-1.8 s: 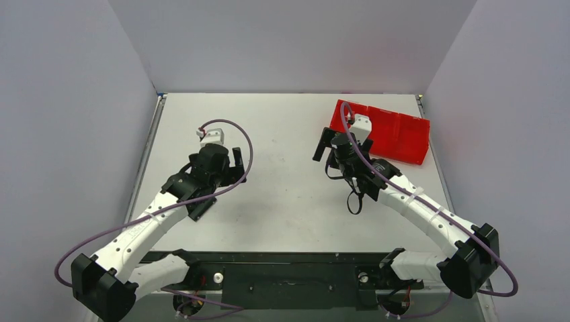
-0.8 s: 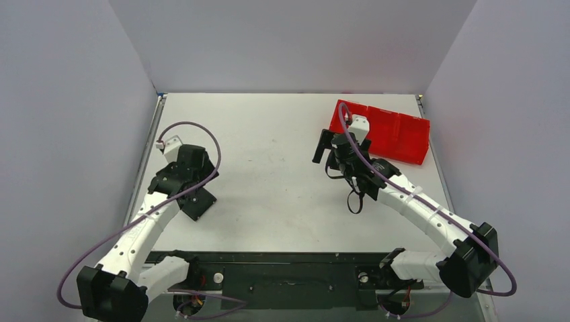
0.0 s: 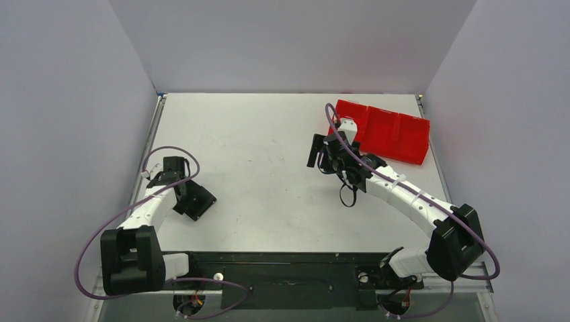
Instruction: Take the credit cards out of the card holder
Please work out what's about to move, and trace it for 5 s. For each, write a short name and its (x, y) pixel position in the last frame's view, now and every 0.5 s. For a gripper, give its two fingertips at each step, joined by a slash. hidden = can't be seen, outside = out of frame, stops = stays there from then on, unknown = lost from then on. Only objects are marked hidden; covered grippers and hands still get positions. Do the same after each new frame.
black card holder: (198, 203) (199, 201) (200, 200) (201, 199) (214, 201) (236, 204) (242, 203) (235, 199) (247, 203) stops
robot's left gripper: (188, 206)/(196, 195) (188, 202)/(194, 194) (194, 198)/(201, 190) (194, 198)/(198, 194) (215, 196)/(215, 196) (245, 201)/(245, 201) (224, 199)/(224, 199) (226, 202)/(226, 202) (251, 210)/(251, 210) (239, 208)/(239, 208) (238, 208)/(238, 208)
robot's right gripper: (311, 157)/(335, 162) (311, 158)/(334, 163) (311, 158)/(335, 163) (313, 160)/(336, 165) (313, 166)/(335, 170) (296, 178)/(319, 180) (274, 201)/(297, 198) (264, 203)/(286, 200) (273, 201)/(294, 198) (269, 205)/(286, 202) (254, 204)/(271, 201)

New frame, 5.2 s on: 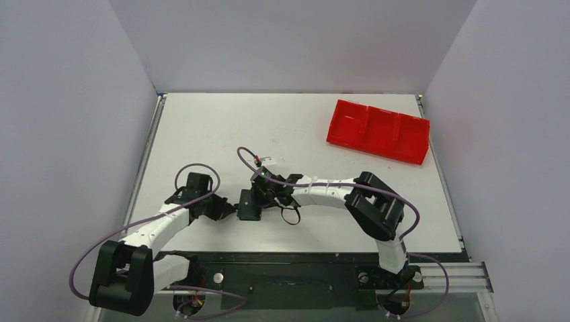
black card holder: (250, 205) (252, 204) (256, 202) (259, 200) (259, 200) (259, 200) (259, 200) (260, 196) (271, 196) (273, 197) (268, 198)
robot's left gripper: (234, 209)/(234, 209) (219, 201)/(221, 198) (245, 191)/(250, 188) (246, 196)/(253, 192) (239, 200)/(246, 197) (239, 201)/(247, 199) (241, 201)/(241, 201) (247, 187)/(247, 187) (258, 185)/(258, 185) (257, 185)/(257, 185) (236, 201)/(236, 201)
robot's right gripper: (257, 203)/(264, 202) (262, 200)/(263, 200) (266, 199)/(266, 199) (269, 198)/(269, 198) (269, 198)/(269, 198) (269, 198)/(269, 198) (269, 198)/(269, 198) (271, 196)/(284, 196) (288, 187)/(303, 189) (292, 186)/(307, 188) (288, 192)/(300, 193)

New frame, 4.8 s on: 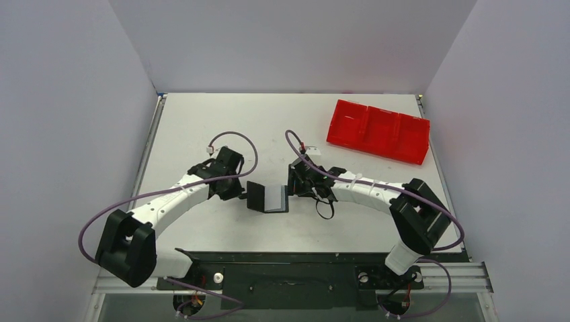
robot's left gripper: (239, 194)/(239, 194) (236, 207)/(236, 207) (238, 205)/(238, 205) (239, 197)/(241, 196) (238, 193)/(241, 192) (245, 194)/(250, 193) (259, 192)/(264, 190) (248, 190)/(251, 189) (247, 194)/(250, 193) (255, 198)/(259, 197) (252, 197)/(253, 196)
robot's right gripper: (289, 190)/(302, 191) (287, 193)/(296, 193) (279, 196)/(284, 196) (275, 196)/(278, 196) (268, 194)/(271, 194) (265, 196)/(267, 196) (264, 194)/(267, 194) (255, 197)/(257, 197) (257, 196)/(260, 196) (272, 186)/(276, 187) (274, 192)/(276, 193)

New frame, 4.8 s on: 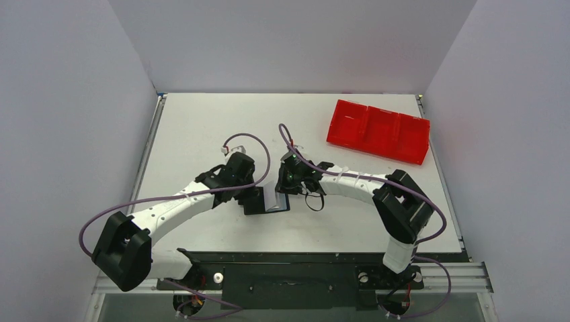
robot's left gripper: (255, 193)/(257, 192) (247, 206)/(247, 206) (247, 208)/(247, 208) (247, 208)/(247, 208) (250, 195)/(250, 195) (256, 199)/(256, 199) stops
robot's right gripper: (275, 190)/(278, 191) (274, 194)/(275, 194) (272, 195)/(273, 196) (264, 197)/(265, 197) (260, 197)/(262, 197) (258, 196)/(259, 197) (255, 195)/(260, 196) (253, 193)/(262, 196) (261, 186)/(273, 188) (268, 188)/(281, 191) (268, 190)/(281, 192)

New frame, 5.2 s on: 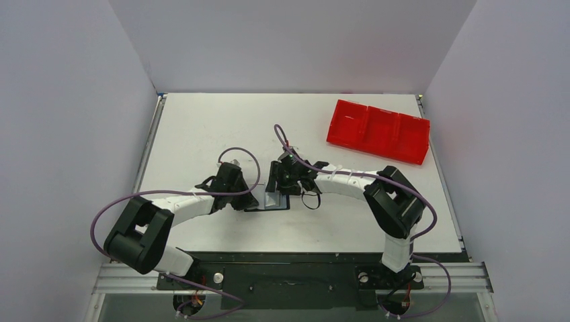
robot's left gripper: (257, 203)/(257, 203) (257, 203)/(257, 203) (254, 200)/(254, 200) (251, 200)/(251, 199) (245, 204)/(245, 204) (245, 204)/(245, 204) (250, 201)/(250, 201) (258, 199)/(258, 199) stops
robot's right gripper: (267, 191)/(279, 193) (264, 191)/(277, 193) (268, 191)/(277, 192) (270, 187)/(270, 187) (272, 192)/(272, 192) (265, 194)/(265, 194) (261, 194)/(261, 194) (258, 196)/(258, 196) (257, 195)/(258, 195) (265, 189)/(270, 190) (263, 191)/(270, 191)

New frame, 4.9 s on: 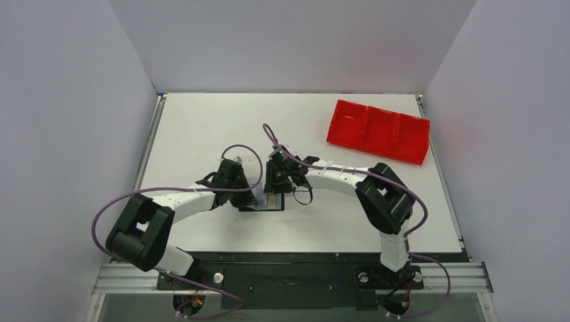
robot's left gripper: (256, 201)/(256, 201) (252, 201)/(252, 201) (246, 195)/(246, 195) (241, 193)/(241, 193) (247, 195)/(247, 195) (257, 187)/(257, 187) (260, 193)/(261, 193) (258, 197)/(259, 197) (262, 198)/(263, 197) stops
robot's right gripper: (265, 191)/(271, 192) (260, 189)/(266, 190) (245, 187)/(252, 187) (235, 191)/(248, 192) (242, 189)/(257, 190) (256, 178)/(269, 182) (274, 185)/(280, 186) (273, 195)/(277, 195) stops

